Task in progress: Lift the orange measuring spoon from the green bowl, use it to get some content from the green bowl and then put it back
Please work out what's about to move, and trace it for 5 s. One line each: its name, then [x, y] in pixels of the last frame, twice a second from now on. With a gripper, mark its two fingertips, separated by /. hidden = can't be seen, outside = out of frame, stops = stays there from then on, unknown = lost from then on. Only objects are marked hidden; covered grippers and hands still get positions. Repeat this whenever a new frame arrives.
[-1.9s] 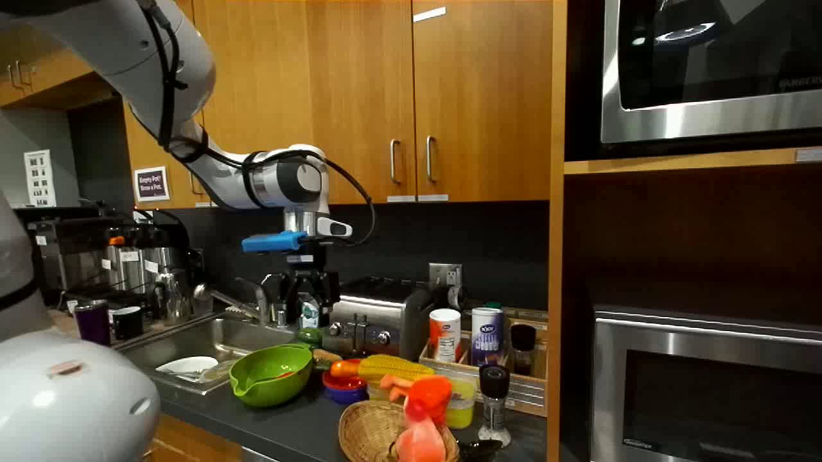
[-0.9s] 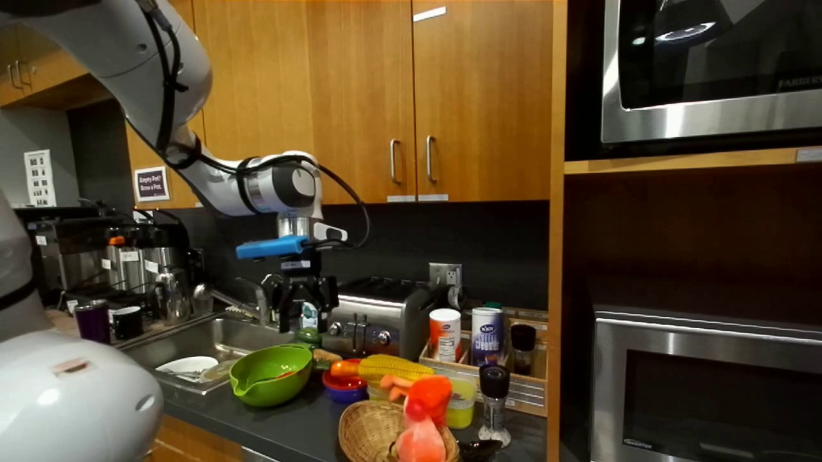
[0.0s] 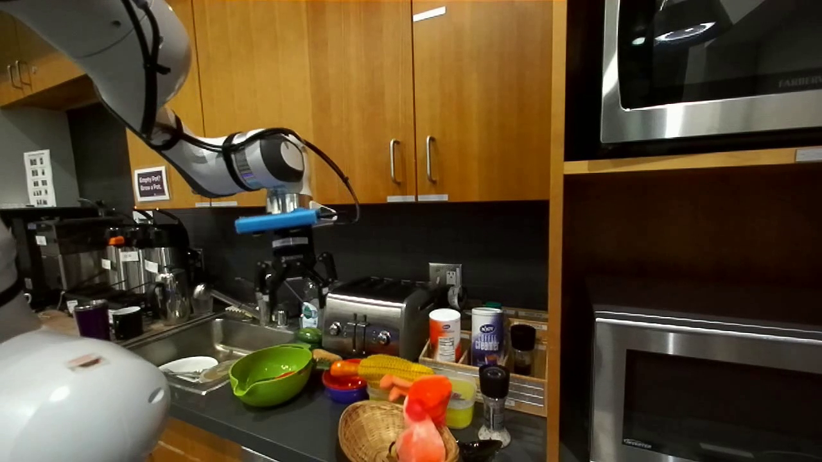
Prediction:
gripper: [322, 309]/[277, 315] [270, 263]/[227, 257] [276, 264]/[246, 257] [241, 243]/[226, 232] [213, 269]/[213, 253] [222, 293]/[232, 277] [225, 317]/[244, 301] [227, 348]/[256, 331] [250, 336]/[278, 320] [260, 338]/[286, 323] [241, 357]/[270, 343]

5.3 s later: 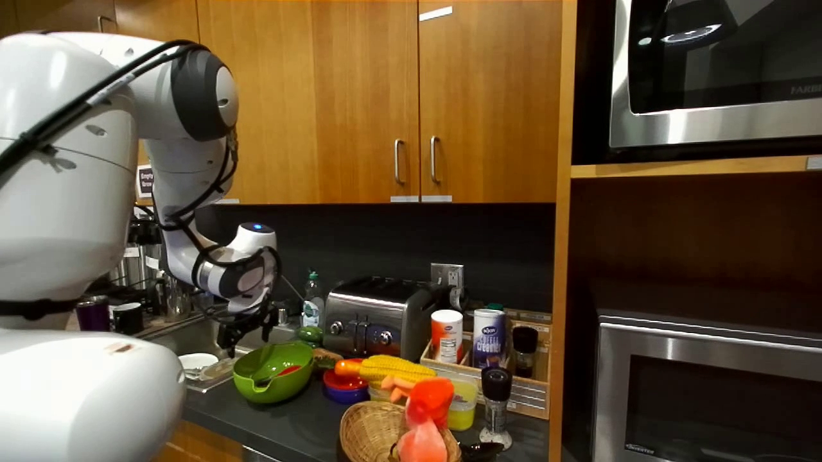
gripper: [233, 356]/[264, 341] [234, 355]/[265, 340] [245, 362]/[276, 349] [261, 358]/[288, 344] [259, 369]/[285, 355] [260, 377]/[285, 362] [255, 388]/[281, 371] [257, 383]/[278, 369] [262, 380]/[273, 372] [255, 383]/[278, 368] [259, 385]/[272, 376]

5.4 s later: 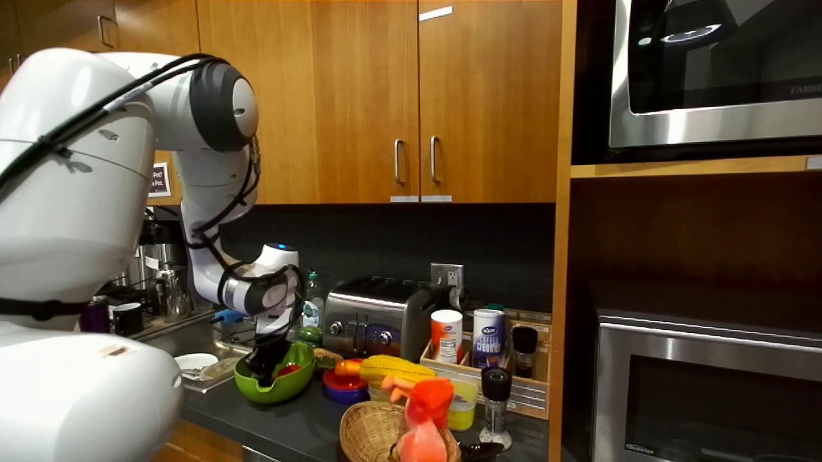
orange measuring spoon: [283, 373] [283, 373] [284, 370] [289, 351] [293, 338] hidden hidden hidden hidden hidden hidden
gripper: [264, 383]/[267, 382] [260, 384]/[272, 377] [266, 378]/[267, 378] [271, 365]/[271, 365] [271, 328]/[272, 327] [268, 310]/[269, 309] [260, 317]/[260, 316] [248, 342]/[249, 341] [242, 353]/[243, 352] [240, 351]/[241, 350] [240, 343]/[241, 342]

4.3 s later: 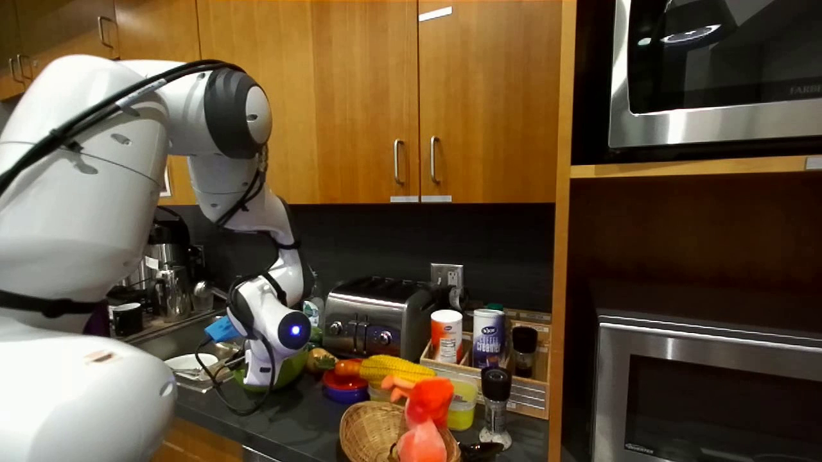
orange measuring spoon: hidden hidden [271, 358] [281, 348] [287, 349] [284, 355] hidden hidden hidden hidden hidden
gripper: [241, 354]/[241, 353] [239, 346]/[240, 345] [248, 346]/[249, 345] [262, 338]/[263, 337] [267, 336]/[267, 335] [264, 344]/[265, 343] [260, 348]/[261, 347] [256, 350]/[256, 349] [252, 352]/[253, 352] [243, 353]/[244, 353] [241, 345]/[242, 345]

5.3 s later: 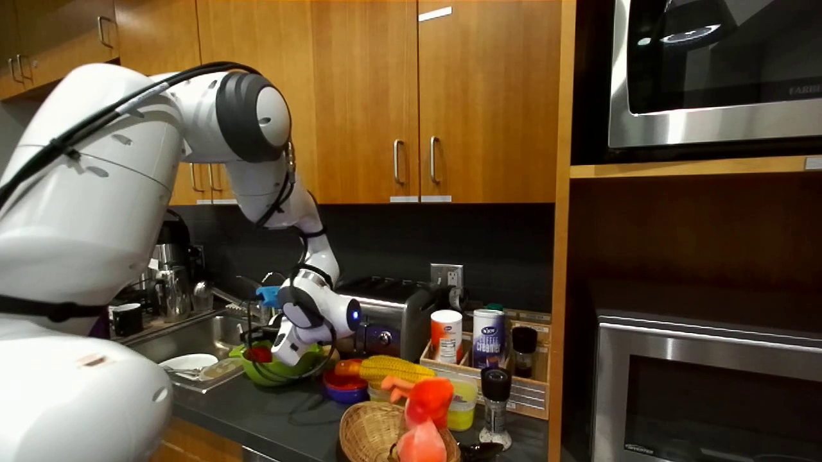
orange measuring spoon: [258, 352] [255, 351] [252, 350] [252, 345] [254, 332] [253, 318] [252, 311] [254, 307] [259, 297] [263, 291] [263, 300]
gripper: [241, 337]/[242, 337] [239, 335]/[240, 335] [242, 332]/[243, 332] [243, 327]/[244, 328] [247, 312]/[248, 312] [245, 298]/[246, 298] [244, 293]/[245, 293] [247, 289]/[247, 289] [252, 279]/[252, 280] [256, 274]/[256, 275] [254, 282]/[255, 282]

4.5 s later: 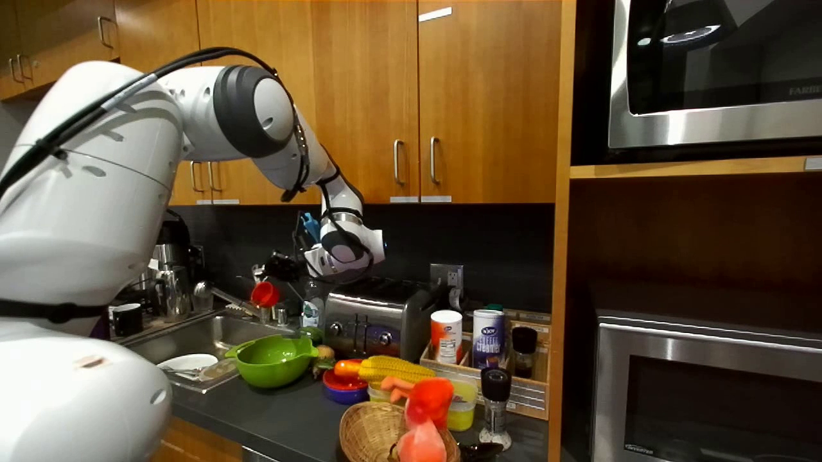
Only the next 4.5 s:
orange measuring spoon: [263, 290] [263, 300] [263, 309] [270, 324] [276, 331] [281, 334] [294, 331] [291, 343] [281, 353] [280, 353]
gripper: [256, 274]/[256, 275] [255, 281]/[255, 281] [253, 296]/[254, 296] [258, 314]/[259, 314] [259, 318]/[260, 318] [259, 337]/[260, 336] [275, 344]/[276, 343] [280, 330]/[281, 323] [259, 336]/[262, 314] [197, 311]/[198, 282]

